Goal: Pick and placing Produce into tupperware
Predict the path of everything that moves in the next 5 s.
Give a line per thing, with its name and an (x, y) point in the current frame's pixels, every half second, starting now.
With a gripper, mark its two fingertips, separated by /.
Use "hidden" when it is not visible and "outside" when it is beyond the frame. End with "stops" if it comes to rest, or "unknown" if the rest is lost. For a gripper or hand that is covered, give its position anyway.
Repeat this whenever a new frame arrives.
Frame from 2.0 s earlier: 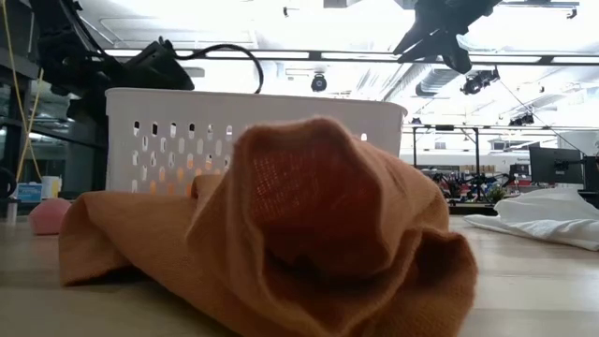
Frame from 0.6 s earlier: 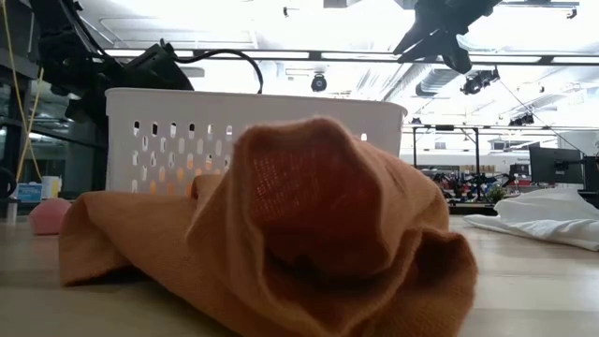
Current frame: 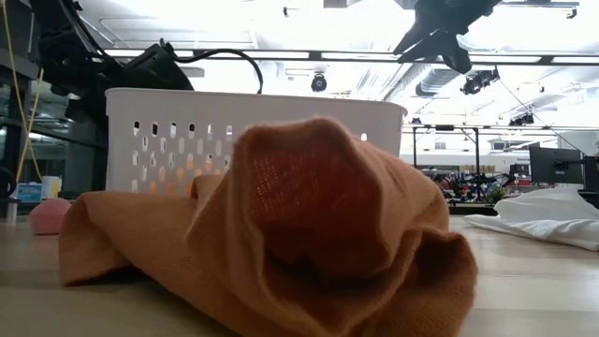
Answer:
robot's left gripper: (206, 219)/(202, 219) (206, 218)/(203, 219) (206, 218)/(203, 219) (206, 218)/(204, 218) (206, 218)/(204, 218) (207, 217)/(205, 217) (207, 217)/(205, 217) (207, 218)/(204, 216) (207, 218)/(205, 216) (207, 218)/(205, 216) (224, 203)/(224, 199)

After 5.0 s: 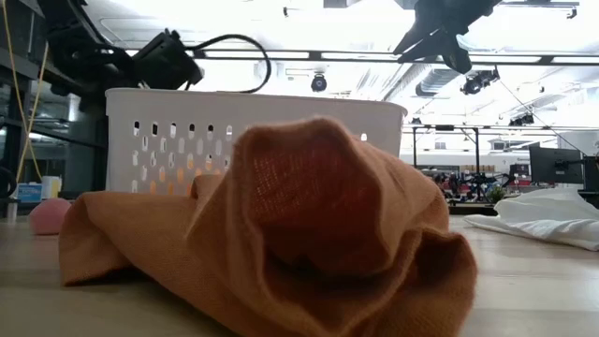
red round toy produce: hidden hidden hidden (222, 45) hidden hidden (233, 5) (246, 25) (254, 45) (262, 69) (257, 85)
robot's left gripper: (224, 203)/(224, 199) (241, 171)/(241, 167) (241, 107)/(239, 97) (231, 34)/(229, 19) outside outside (252, 15)/outside (265, 51)/(251, 20) (268, 73)/(256, 41) (275, 105)/(269, 77) (263, 136)/(253, 107)
robot's right gripper: (393, 56)/(396, 62) (393, 56)/(396, 62) (393, 56)/(396, 62) (392, 55)/(395, 61) (389, 50)/(391, 56) (389, 50)/(391, 56) (389, 50)/(391, 56) (389, 50)/(391, 56) (389, 50)/(391, 55) (390, 43)/(391, 49) (391, 40)/(392, 47)

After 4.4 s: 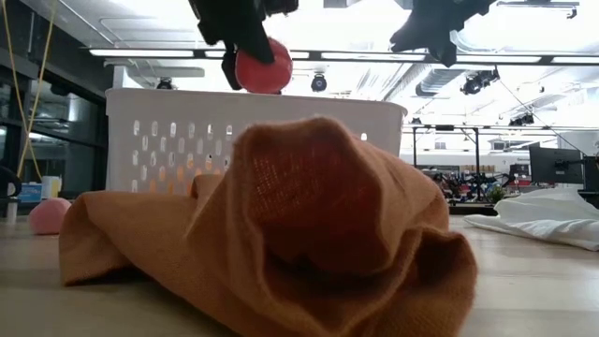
red round toy produce: (263, 66) (258, 82) (254, 99) (251, 109) (251, 109) (251, 109) hidden hidden hidden hidden hidden
robot's left gripper: (276, 95)/(269, 65) (263, 135)/(253, 106) (260, 140)/(252, 114) (258, 140)/(250, 114) (258, 140)/(251, 114) (258, 142)/(251, 112) (259, 142)/(252, 112) (275, 99)/(271, 67) (261, 74)/(259, 47) (224, 36)/(221, 17) (160, 6)/outside

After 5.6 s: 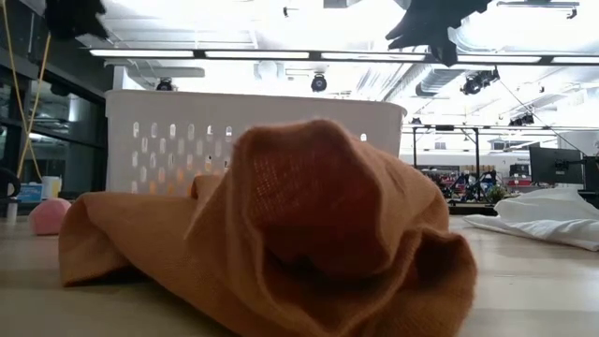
robot's left gripper: (107, 39)/(103, 17) (81, 73)/(66, 38) (21, 77)/outside (7, 63)/outside (10, 4)/(9, 3) outside outside outside outside (46, 34)/(46, 34) (50, 95)/(48, 93)

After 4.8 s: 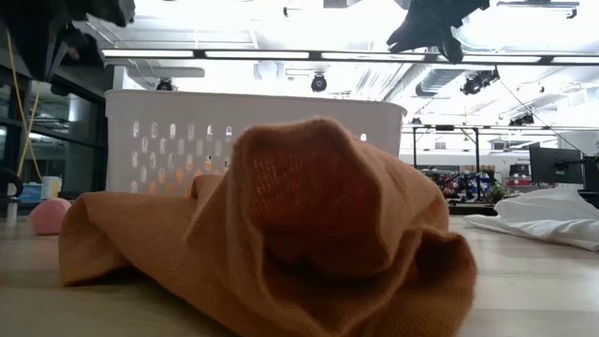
robot's left gripper: (39, 80)/(39, 79) (69, 113)/(62, 106) (59, 134)/(34, 121) (67, 177)/(24, 165) (78, 190)/(32, 181) (74, 207)/(21, 205) (65, 218)/(10, 220) (73, 217)/(21, 217) (74, 216)/(32, 214) (67, 222)/(24, 222) (72, 222)/(31, 222)

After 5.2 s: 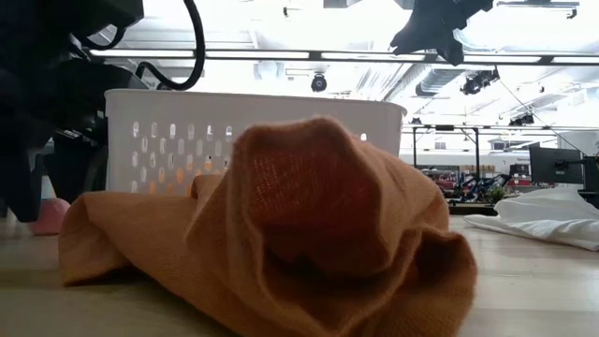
pink toy produce: (51, 217) (51, 217) (50, 217) (46, 217) (44, 217) (46, 192) (58, 151) (103, 73) (152, 9) hidden hidden
robot's left gripper: (74, 221)/(34, 222) (75, 221)/(35, 222) (74, 221)/(33, 222) (60, 222)/(32, 221) (56, 222)/(31, 221) (60, 203)/(36, 200) (73, 159)/(51, 152) (114, 84)/(98, 75) (157, 18)/(149, 8) outside outside

